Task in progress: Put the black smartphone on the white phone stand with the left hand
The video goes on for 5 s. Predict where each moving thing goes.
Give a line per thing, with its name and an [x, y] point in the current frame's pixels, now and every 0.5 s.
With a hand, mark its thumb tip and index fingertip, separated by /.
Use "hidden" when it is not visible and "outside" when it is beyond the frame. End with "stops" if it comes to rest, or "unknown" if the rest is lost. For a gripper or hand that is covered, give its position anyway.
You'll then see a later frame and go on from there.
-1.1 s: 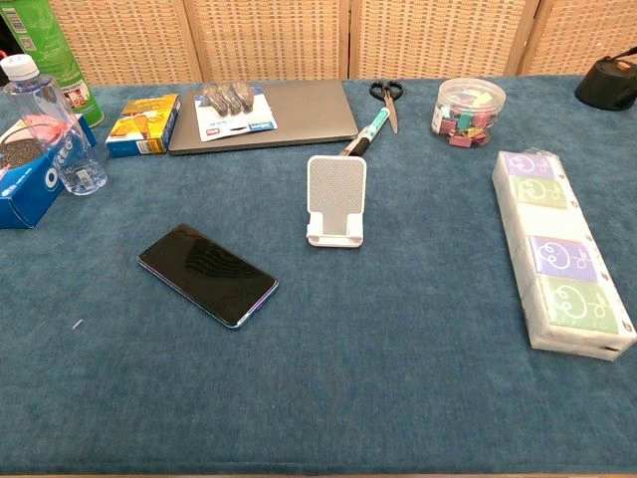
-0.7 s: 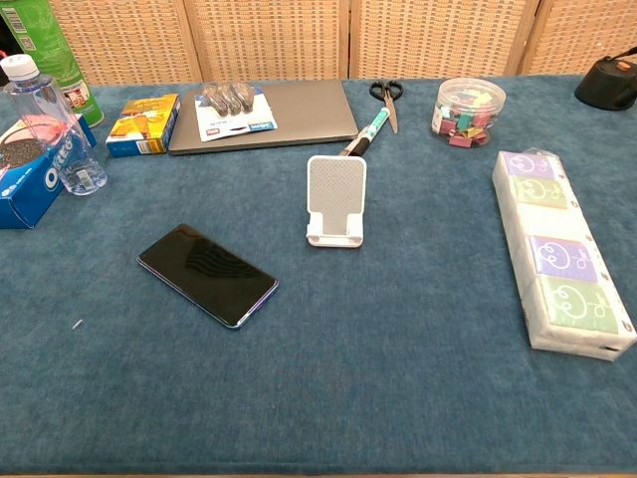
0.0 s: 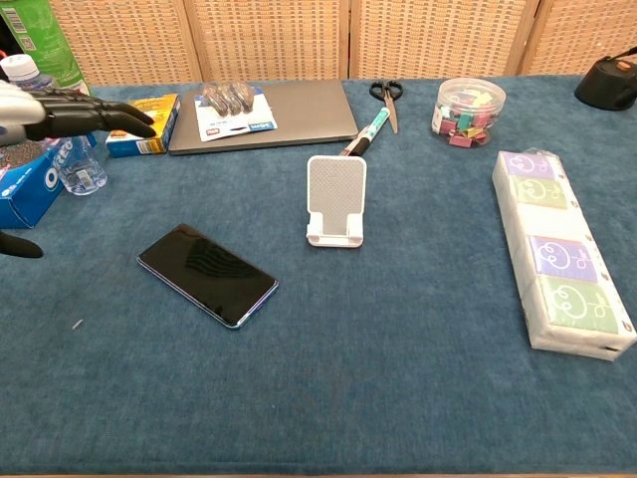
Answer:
black smartphone: [207, 275] [207, 275] [207, 275] [204, 277] [196, 283] [184, 259] [198, 187] [271, 94] [328, 102] [334, 128] [332, 135]
left robot hand: [41, 253]/[153, 134] [126, 278]/[231, 200] [158, 296]/[255, 229] [176, 319]/[268, 255] [183, 325]/[264, 266] [182, 300]/[243, 242] [191, 231]/[254, 170] [250, 120]/[350, 101] [300, 138]/[384, 157] [306, 161]/[381, 190] [304, 166]/[372, 199]

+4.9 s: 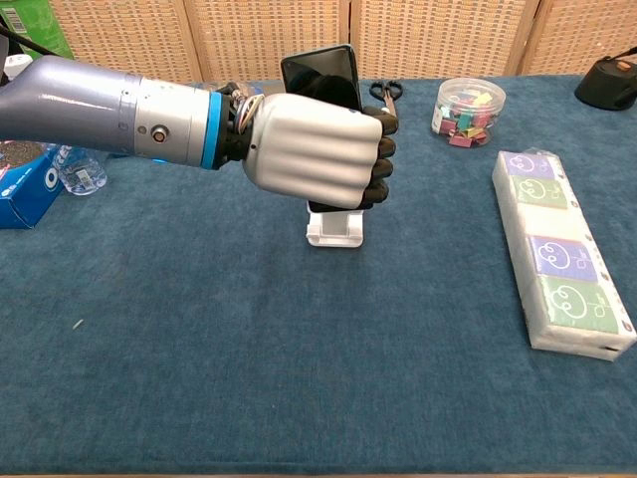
black smartphone: [331, 132] [332, 148] [332, 152] [327, 151] [326, 153] [331, 154] stops
left robot hand: [304, 164]/[372, 197] [305, 179]/[372, 210] [305, 184]/[371, 214] [301, 183]/[368, 209] [300, 185]/[367, 208] [300, 186]/[389, 210] [298, 182]/[415, 202] [260, 145]/[396, 138] [204, 102]/[360, 62] outside outside

